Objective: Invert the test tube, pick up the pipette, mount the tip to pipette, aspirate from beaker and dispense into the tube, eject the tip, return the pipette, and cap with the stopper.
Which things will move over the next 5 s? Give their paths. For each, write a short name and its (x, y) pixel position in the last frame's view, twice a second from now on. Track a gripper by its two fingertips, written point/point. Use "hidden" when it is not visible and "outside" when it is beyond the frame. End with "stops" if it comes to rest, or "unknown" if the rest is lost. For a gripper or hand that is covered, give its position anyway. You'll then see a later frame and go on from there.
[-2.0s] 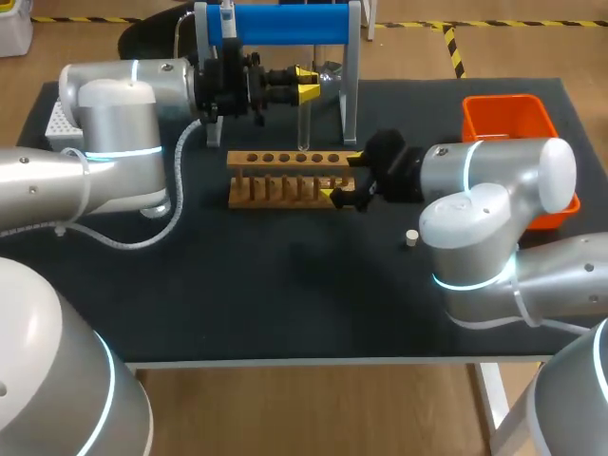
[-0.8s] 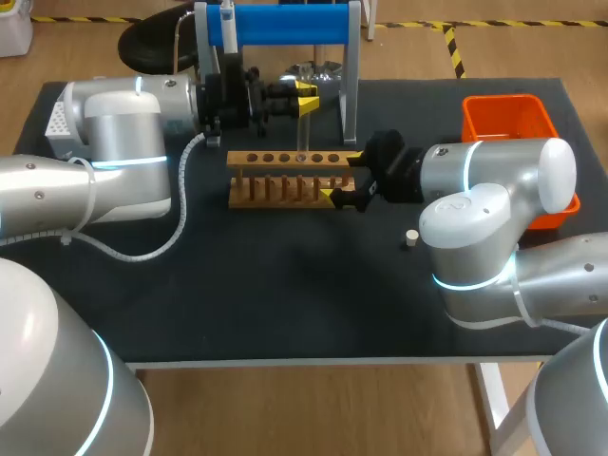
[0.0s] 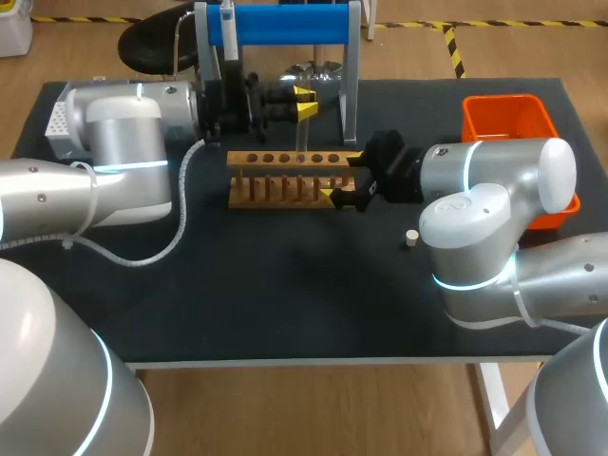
glass test tube: (303, 120) (303, 123) (303, 126) (302, 128) (301, 130) (301, 133) (300, 136) (300, 138) (300, 141) (301, 143) (301, 146)
robot's left gripper: (316, 97)/(318, 104) (318, 100)/(319, 107) (316, 105)/(318, 112) (314, 108)/(316, 115) (314, 110)/(316, 117) (312, 114)/(314, 121) (312, 117)/(313, 124) (313, 121)/(314, 127) (313, 123)/(314, 130) (312, 121)/(315, 132) (306, 110)/(312, 138)

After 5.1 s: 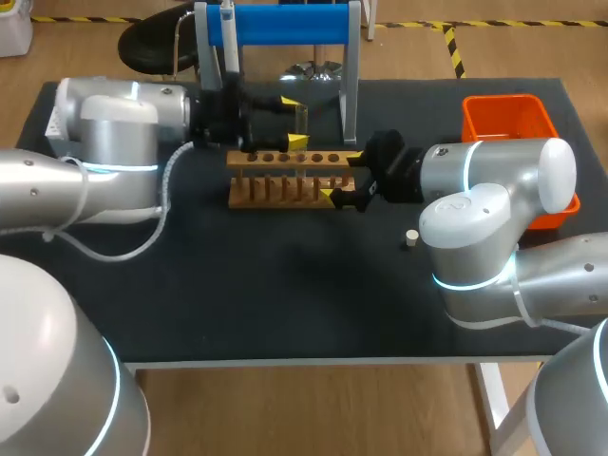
robot's left gripper: (301, 109)/(307, 137) (247, 108)/(258, 135) (239, 110)/(251, 138) (131, 117)/(157, 136) (61, 121)/(100, 134) (61, 118)/(102, 126) (62, 110)/(104, 117) (65, 103)/(106, 109) (74, 99)/(111, 104) (83, 99)/(105, 102) (87, 101)/(104, 103)

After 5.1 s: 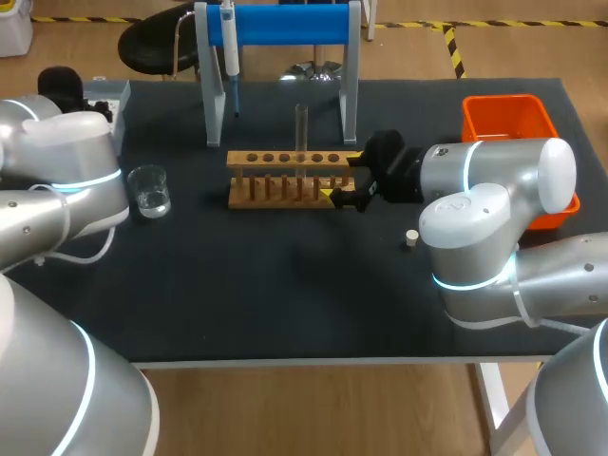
robot's left gripper: (88, 101)/(105, 103) (90, 103)/(104, 105) (91, 104)/(104, 106) (93, 105)/(103, 106) (96, 106)/(100, 106) (96, 104)/(99, 104) (93, 93)/(96, 94) (91, 84)/(94, 84) (89, 70)/(93, 70) (133, 59)/(137, 60) (157, 67)/(160, 69)

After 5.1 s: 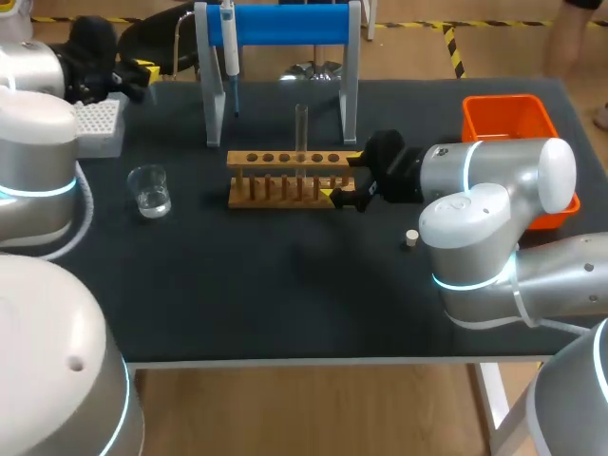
translucent blue pipette tip: (151, 85) (194, 107) (238, 128) (279, 147) (287, 153) (288, 153) (288, 153) (296, 156) stops
robot's left gripper: (154, 68)/(157, 69) (165, 69)/(168, 71) (249, 115)/(250, 117) (289, 133)/(290, 136) (296, 136)/(297, 139) (296, 136)/(298, 139) (297, 137)/(298, 140) (306, 140)/(307, 143) stops
robot's right gripper: (321, 193)/(344, 164) (321, 193)/(344, 164) (321, 193)/(344, 164) (321, 193)/(344, 164) (323, 191)/(345, 161) (338, 194)/(357, 160) (341, 197)/(350, 156) (335, 203)/(335, 160) (316, 194)/(313, 154) (305, 187)/(298, 148) (298, 177)/(289, 146)

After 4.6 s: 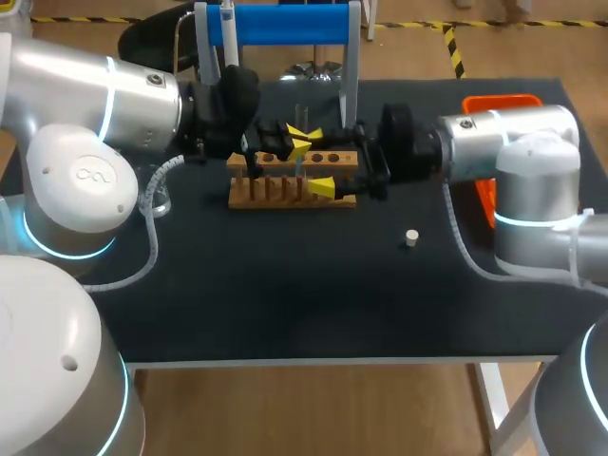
translucent blue pipette tip: (299, 158) (299, 158) (299, 158) (299, 158) (299, 158) (316, 165) (374, 181) (417, 193) (431, 197) stops
robot's left gripper: (308, 142)/(309, 145) (308, 142)/(309, 145) (308, 142)/(309, 145) (308, 142)/(309, 145) (308, 141)/(309, 144) (303, 129)/(314, 158) (301, 123)/(316, 164) (301, 123)/(316, 164) (301, 123)/(316, 164) (301, 123)/(316, 164) (232, 84)/(261, 118)
robot's right gripper: (304, 184)/(296, 147) (296, 175)/(288, 146) (288, 173)/(282, 149) (283, 169)/(278, 153) (281, 164)/(280, 161) (298, 169)/(297, 166) (355, 184)/(355, 181) (401, 198)/(400, 196) (413, 199)/(412, 197) stops

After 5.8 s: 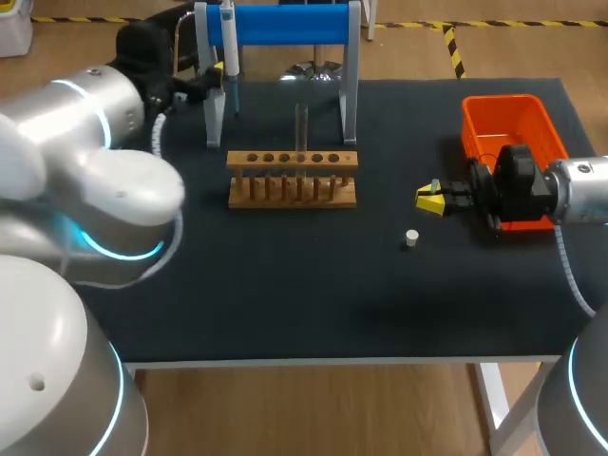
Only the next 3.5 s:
robot's left gripper: (173, 52)/(218, 65) (178, 49)/(226, 55) (188, 45)/(235, 49) (204, 32)/(248, 38) (216, 25)/(246, 29) (219, 22)/(244, 26) stops

